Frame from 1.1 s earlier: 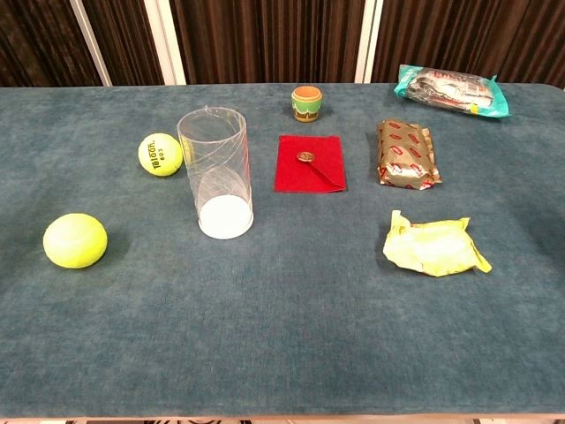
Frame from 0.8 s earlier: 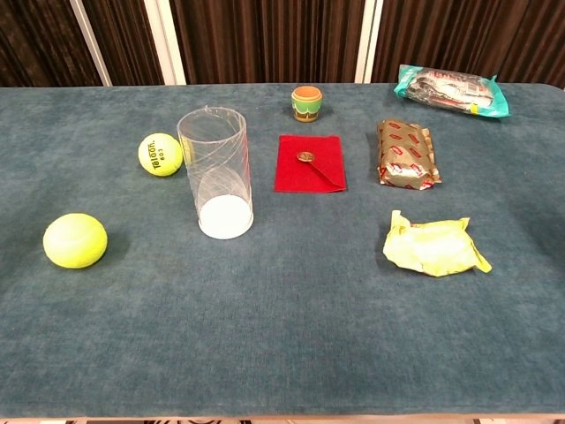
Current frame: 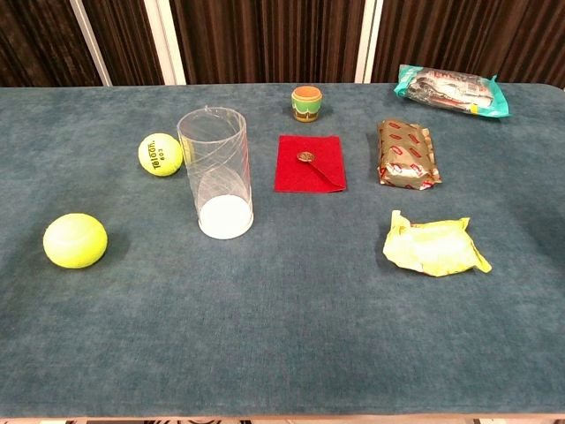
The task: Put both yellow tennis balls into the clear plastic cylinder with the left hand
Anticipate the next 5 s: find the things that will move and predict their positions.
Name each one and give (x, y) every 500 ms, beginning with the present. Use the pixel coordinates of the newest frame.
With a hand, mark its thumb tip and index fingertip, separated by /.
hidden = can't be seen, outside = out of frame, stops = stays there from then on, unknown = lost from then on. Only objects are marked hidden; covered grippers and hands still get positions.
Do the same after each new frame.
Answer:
plain yellow tennis ball: (75, 240) (75, 240) (75, 240) (75, 240) (72, 242) (73, 186) (123, 77) (195, 70) (212, 110) (218, 179) (217, 200)
left robot hand: outside outside (67, 284)/(136, 204) (59, 283)/(117, 218) (69, 273)/(106, 234) (76, 216)/(109, 176) (129, 110)/(159, 68) (197, 104)/(230, 58) (206, 126)/(244, 82) (188, 132)/(232, 77) (152, 108)/(187, 44)

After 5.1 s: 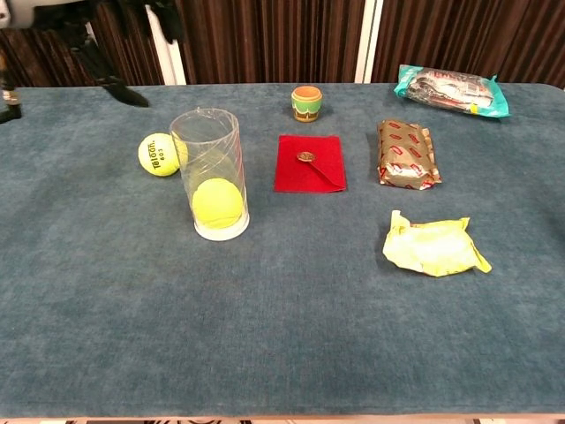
yellow tennis ball with black lettering: (161, 155) (161, 155) (161, 155) (161, 155) (159, 156) (152, 134) (152, 76) (164, 32) (196, 64) (205, 95) (212, 158)
left robot hand: (147, 104)/(181, 40) (91, 125)/(120, 71) (121, 145)/(150, 96) (145, 166)/(176, 120) (160, 178)/(186, 140) (162, 158)/(179, 130) (167, 101)/(182, 75) (185, 59)/(202, 32) (213, 95)/(236, 65) (220, 129)/(245, 95) (207, 124)/(241, 75)

